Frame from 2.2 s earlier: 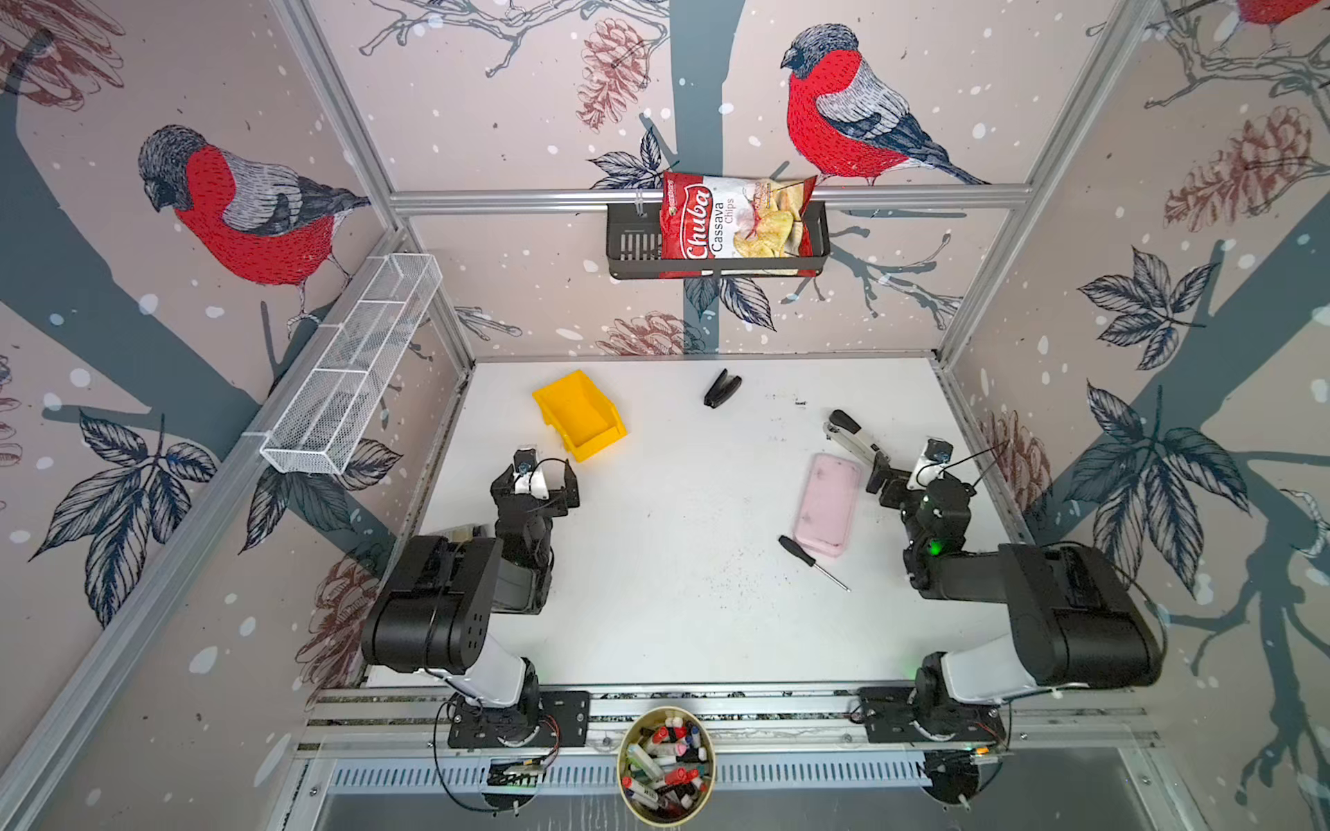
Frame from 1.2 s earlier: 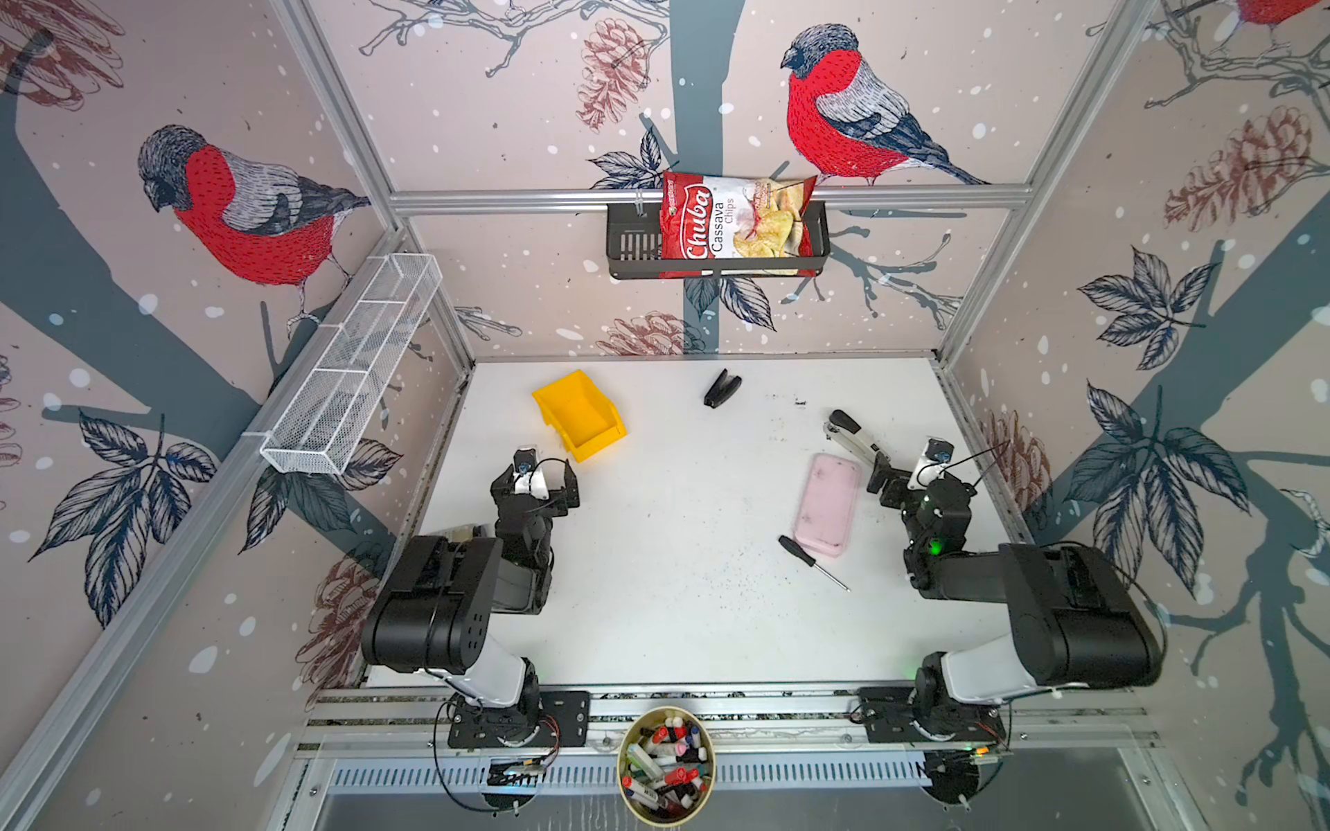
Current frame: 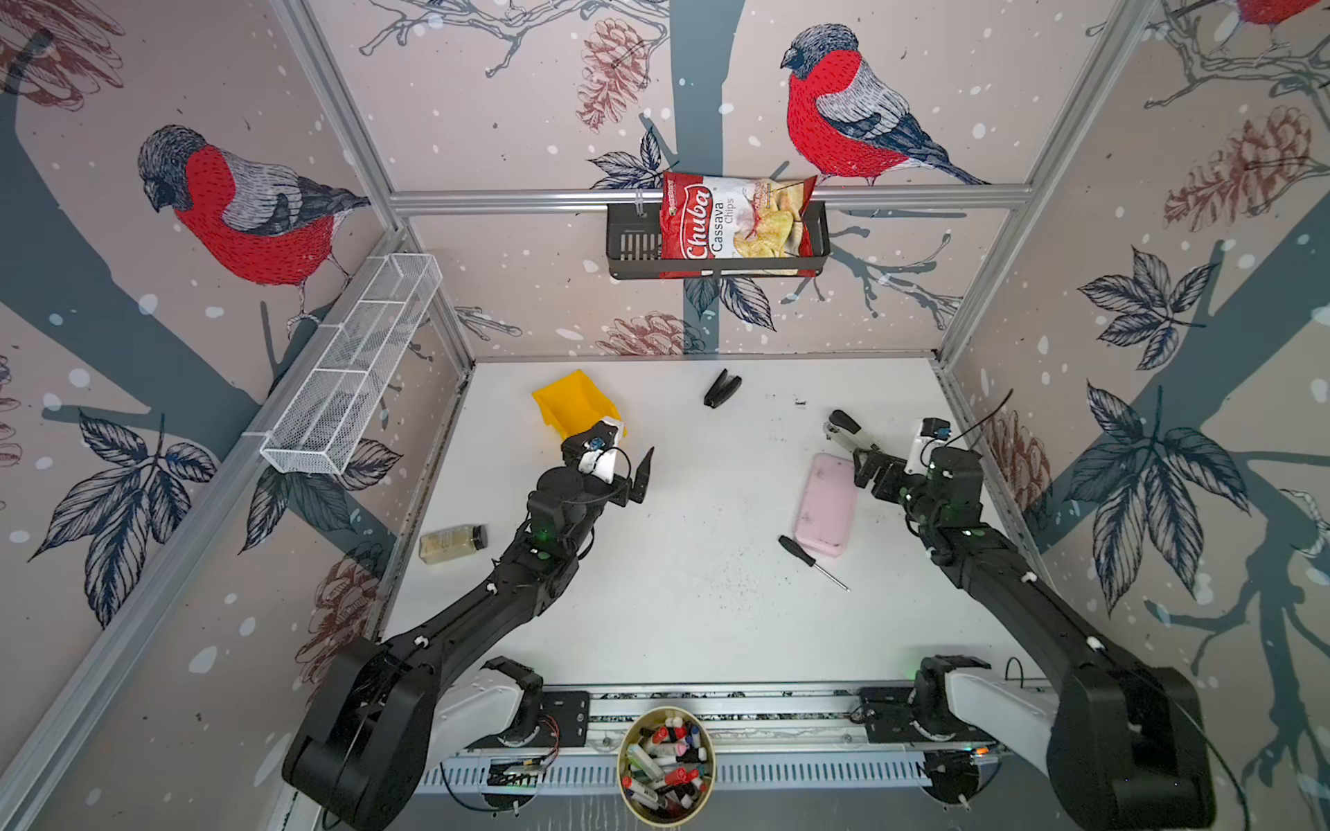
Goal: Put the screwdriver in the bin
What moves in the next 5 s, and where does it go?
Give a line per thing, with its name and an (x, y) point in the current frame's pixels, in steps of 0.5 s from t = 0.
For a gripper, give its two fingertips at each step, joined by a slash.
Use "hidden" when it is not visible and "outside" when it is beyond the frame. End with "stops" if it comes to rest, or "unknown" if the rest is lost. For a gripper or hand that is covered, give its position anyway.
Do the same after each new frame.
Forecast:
black-handled screwdriver: (811, 559) (811, 559) (811, 559) hidden (811, 559) (805, 561) (797, 564) (799, 565) (793, 547) (779, 504) (759, 463)
left gripper: (588, 432)/(655, 447) (619, 440)/(680, 462) (623, 448)/(682, 473) (621, 449)/(679, 474) (619, 456)/(675, 482) (617, 459)/(673, 486) (617, 457)/(673, 484) (615, 450)/(671, 477) (619, 440)/(676, 465) (627, 417)/(685, 433) (653, 404)/(687, 403)
right gripper: (854, 449)/(902, 455) (819, 474)/(853, 471) (772, 520)/(799, 510) (781, 540)/(808, 528) (797, 564)/(817, 539) (796, 577)/(813, 553) (784, 580)/(803, 567) (788, 579)/(805, 571) (786, 564)/(799, 560) (776, 531)/(788, 527) (761, 494)/(774, 490)

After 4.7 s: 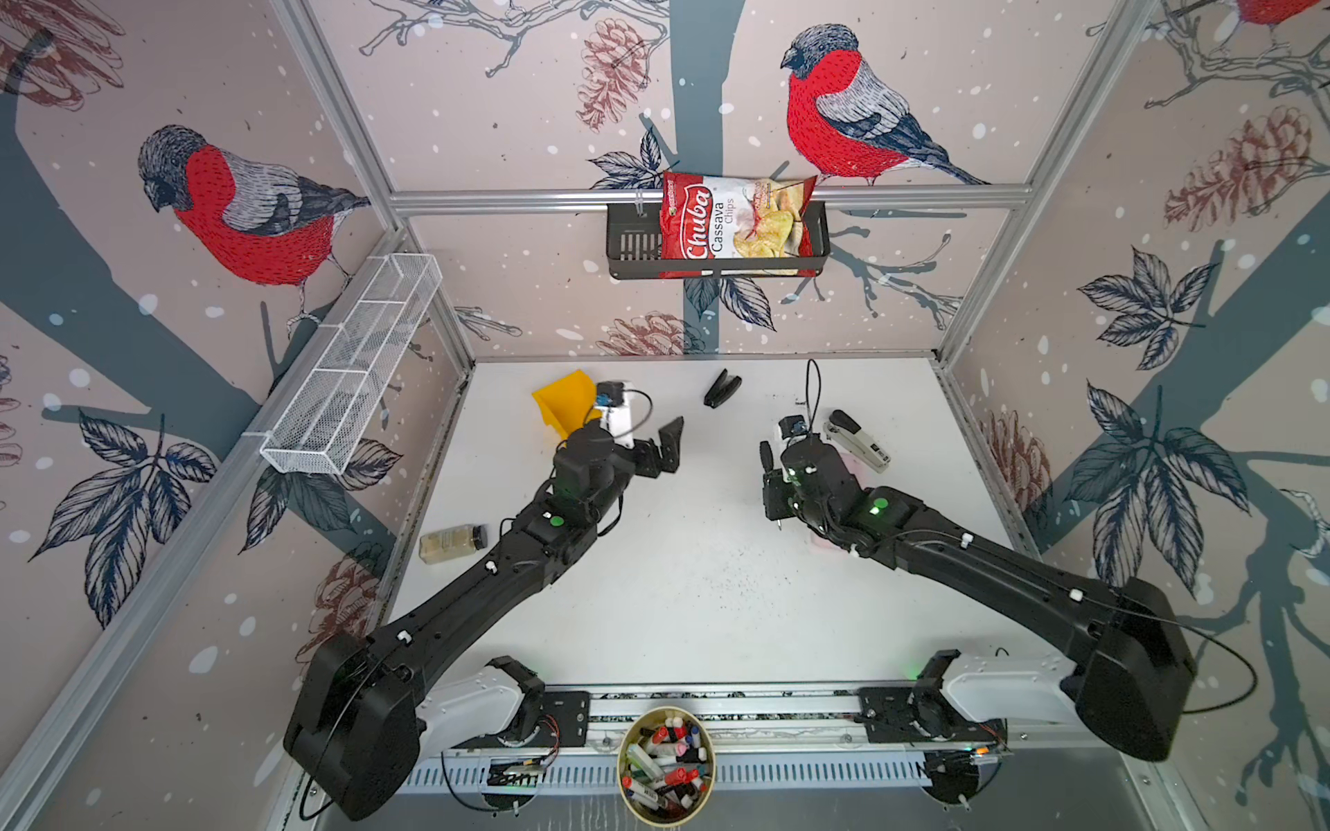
black-handled screwdriver: (773, 482) (746, 447) (739, 440) (738, 433) (734, 430) (708, 427) (651, 420) hidden hidden (566, 418) (574, 422)
left gripper: (630, 407)/(684, 415) (673, 401)/(690, 393) (715, 410)/(726, 403) (722, 413)/(730, 407) (718, 413)/(724, 407) (692, 410)/(699, 405) (634, 403)/(642, 401) (582, 386)/(591, 386) (559, 388)/(567, 384) (557, 410)/(566, 405) (557, 413)/(575, 403)
right gripper: (771, 513)/(784, 509) (752, 478)/(765, 474) (725, 448)/(749, 456) (721, 433)/(743, 445) (719, 428)/(740, 439) (711, 431)/(733, 426) (690, 438)/(717, 397) (675, 440)/(708, 397) stops

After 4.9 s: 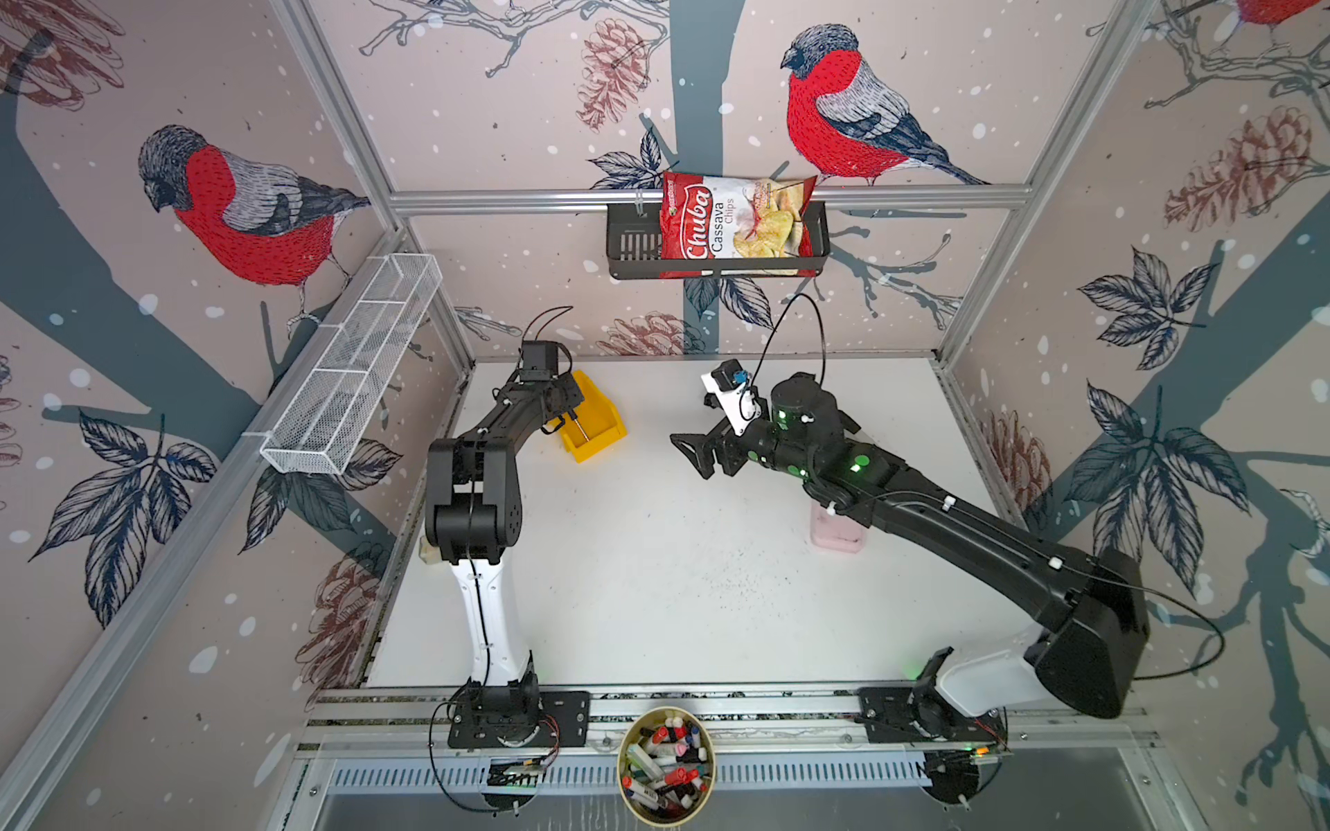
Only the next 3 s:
left gripper: (557, 415)/(572, 405) (559, 404)/(589, 394) (549, 406)/(595, 398) (521, 438)/(580, 436) (510, 464)/(571, 462) stops
right gripper: (671, 434)/(705, 397) (701, 423)/(738, 403) (762, 418)/(805, 414) (851, 438)/(902, 446) (876, 462)/(929, 475) stops

